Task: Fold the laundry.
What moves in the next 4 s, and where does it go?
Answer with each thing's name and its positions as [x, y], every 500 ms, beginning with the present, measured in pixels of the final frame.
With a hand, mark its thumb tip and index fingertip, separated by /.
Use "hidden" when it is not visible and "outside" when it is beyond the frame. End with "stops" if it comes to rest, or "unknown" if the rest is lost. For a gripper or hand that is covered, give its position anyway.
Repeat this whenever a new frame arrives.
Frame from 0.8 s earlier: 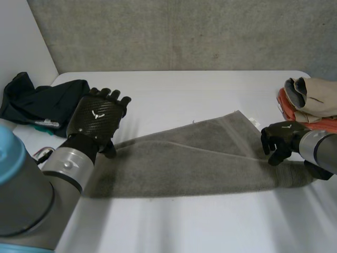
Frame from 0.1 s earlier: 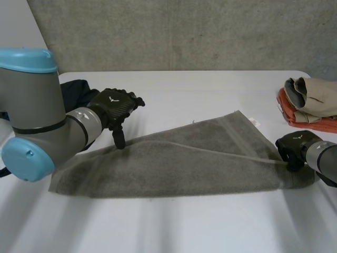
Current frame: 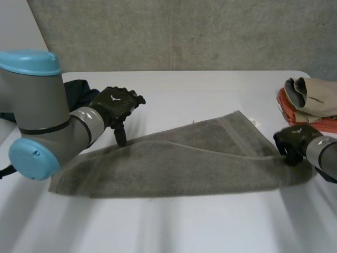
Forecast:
gray towel: [191, 161] [171, 148] [187, 132] [176, 63] [176, 140] [176, 140] [180, 141] [185, 148] [181, 84]
left robot hand: [122, 144]/[144, 102] [136, 158]/[158, 122] [124, 98]/[131, 84] [90, 38]/[97, 26] [101, 164]/[115, 121] [94, 138]/[112, 109] [69, 150]/[83, 131] [68, 133]/[80, 119] [65, 55]/[74, 45]
right robot hand: [289, 162]/[282, 153] [264, 77]/[262, 66] [279, 85]/[277, 75] [274, 49]/[270, 36] [261, 166]/[255, 157] [260, 168]/[254, 159] [301, 154]/[294, 145] [305, 141]/[296, 133] [299, 78]/[292, 68]

